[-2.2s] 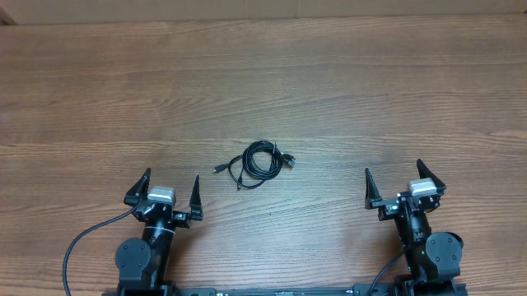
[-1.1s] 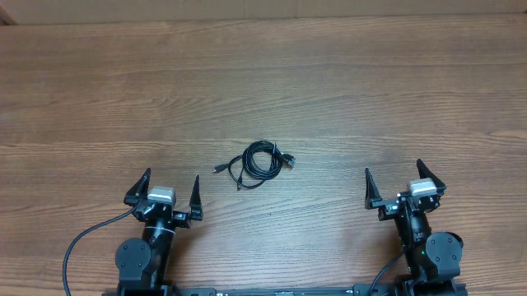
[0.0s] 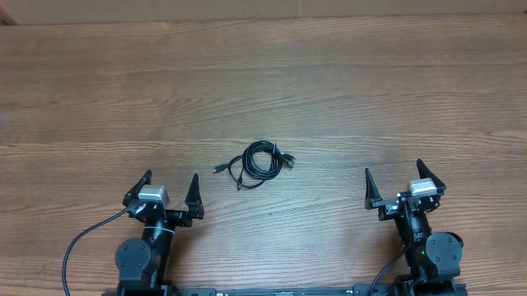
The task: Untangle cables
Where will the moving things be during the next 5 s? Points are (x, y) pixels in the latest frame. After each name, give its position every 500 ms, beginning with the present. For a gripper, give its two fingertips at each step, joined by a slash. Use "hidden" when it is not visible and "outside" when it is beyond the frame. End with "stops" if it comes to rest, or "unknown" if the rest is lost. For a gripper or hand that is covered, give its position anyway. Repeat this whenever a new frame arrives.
robot's left gripper: (151, 172)/(194, 174) (151, 168)/(193, 168) (175, 141)/(212, 143) (210, 138)/(246, 149) (211, 147)/(247, 157) (215, 139)/(250, 148) (217, 138)/(252, 147) (227, 138)/(251, 144) (233, 152)/(257, 159) (242, 151)/(260, 157) (244, 153)/(253, 156)
robot's right gripper: (371, 170)/(417, 162) (370, 172)/(415, 165) (374, 178)/(417, 178) (374, 184)/(417, 186) (376, 173)/(420, 176) (372, 174)/(415, 175) (368, 174)/(412, 175) (364, 174)/(407, 175) stops

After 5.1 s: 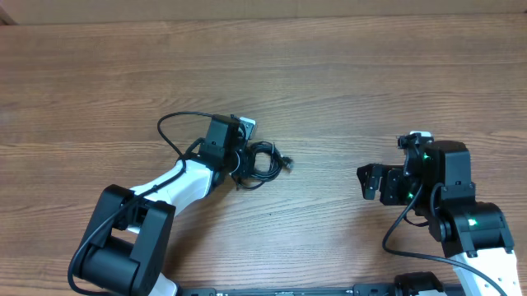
black coiled cable bundle: (261, 163) (275, 168) (289, 174) (298, 175) (304, 173) (309, 172) (311, 170) (311, 169) (311, 167) stops
robot's left gripper: (245, 154)/(251, 155) (260, 138)/(262, 138) (286, 157)/(286, 158) (299, 161)/(300, 162) (309, 156)/(310, 156) (310, 155)/(310, 155) (293, 141)/(293, 141) (298, 146)/(298, 146) stops
robot's right gripper: (362, 174)/(404, 174) (358, 158)/(399, 156) (347, 157)/(366, 155) (335, 166)/(347, 167) (331, 173)/(339, 173) (336, 178)/(336, 178) (353, 178)/(353, 178) (329, 165)/(334, 166) (331, 167)/(332, 167) (359, 184)/(359, 184) (341, 171)/(352, 173)

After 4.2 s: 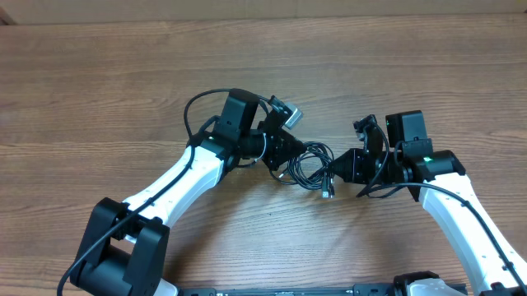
robot's right gripper: (333, 168)/(334, 168) (373, 184)/(373, 184) (333, 172)/(343, 173) (329, 174)/(338, 173) (334, 174)/(334, 174) (378, 189)/(381, 190) (353, 176)/(370, 182) (331, 161)/(342, 161) (332, 170)/(337, 171) (333, 172)/(334, 172) (356, 178)/(356, 178)

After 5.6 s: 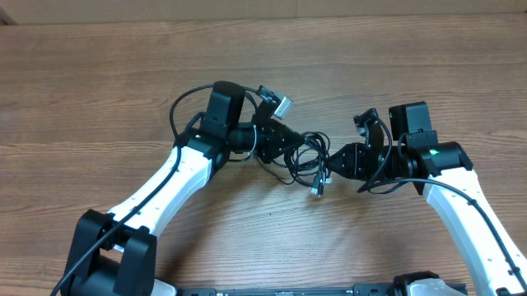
black coiled cable bundle: (307, 160) (311, 163) (298, 157) (283, 171) (305, 160) (311, 156) (311, 152) (308, 147) (306, 143) (307, 138) (308, 133)
robot's left gripper: (302, 139)/(302, 139) (308, 143)/(308, 143) (292, 136)/(292, 137) (280, 150)/(280, 150) (302, 138)/(302, 138) (305, 136)/(305, 136) (306, 133)/(307, 133) (302, 126)/(302, 126) (291, 118)/(291, 118) (291, 116)/(291, 116) (296, 111)/(296, 111)
robot's right gripper: (328, 165)/(335, 166) (334, 165)/(334, 166) (361, 185)/(361, 185) (350, 178)/(360, 180) (334, 172)/(345, 173) (337, 171)/(337, 171) (336, 167)/(337, 167) (336, 166)/(336, 166) (380, 187)/(380, 187) (330, 162)/(342, 164) (329, 139)/(338, 143)

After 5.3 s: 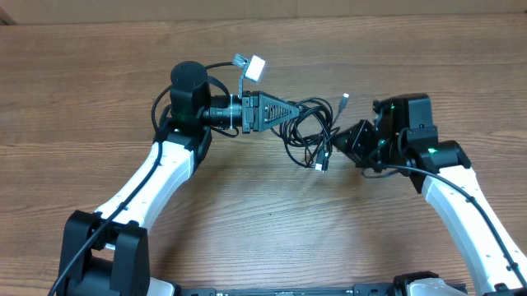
black coiled cable bundle: (308, 130) (300, 139) (298, 150) (299, 162) (307, 161) (310, 162) (305, 166) (302, 169) (296, 179) (296, 185) (301, 182)
robot's left gripper: (297, 110)/(297, 110) (291, 120)/(291, 120) (293, 133)/(293, 133) (298, 144)/(298, 144) (294, 137)/(294, 138) (275, 131)/(287, 133) (270, 134)/(290, 137) (266, 118)/(290, 126) (289, 128)/(297, 143) (294, 143)/(293, 151) (293, 148)/(292, 154)
robot's right gripper: (335, 141)/(339, 145) (334, 138)/(344, 145) (326, 141)/(337, 147) (317, 148)/(331, 144) (314, 148)/(314, 147) (314, 151)/(314, 151) (310, 155)/(310, 155) (308, 159)/(308, 159) (300, 168)/(300, 168) (302, 162)/(302, 162) (302, 158)/(302, 158)

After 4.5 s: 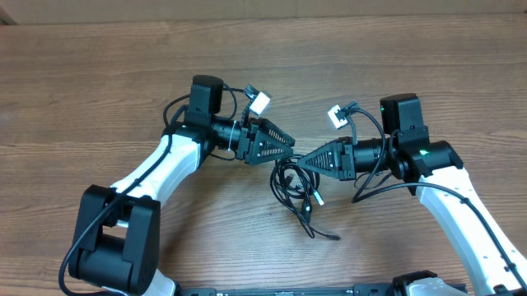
black coiled cable bundle: (296, 185) (301, 182) (305, 188) (306, 189) (307, 189) (307, 189) (304, 194) (290, 156) (278, 142) (275, 143) (268, 144)
robot's left gripper: (294, 143)/(293, 151) (293, 148)/(292, 154) (294, 150)/(293, 153) (266, 148)/(283, 152) (271, 153)/(289, 166) (276, 154)/(292, 168) (289, 176)/(291, 178) (278, 132)/(280, 133) (276, 132)/(282, 136) (271, 130)/(286, 141) (279, 140)/(293, 150)
robot's right gripper: (302, 162)/(302, 162) (302, 158)/(302, 158) (332, 165)/(340, 167) (348, 175)/(361, 181) (341, 175)/(353, 181) (340, 175)/(353, 181) (340, 175)/(353, 180) (335, 170)/(347, 174) (324, 158)/(336, 159) (338, 170)/(351, 173) (343, 174)/(355, 177)

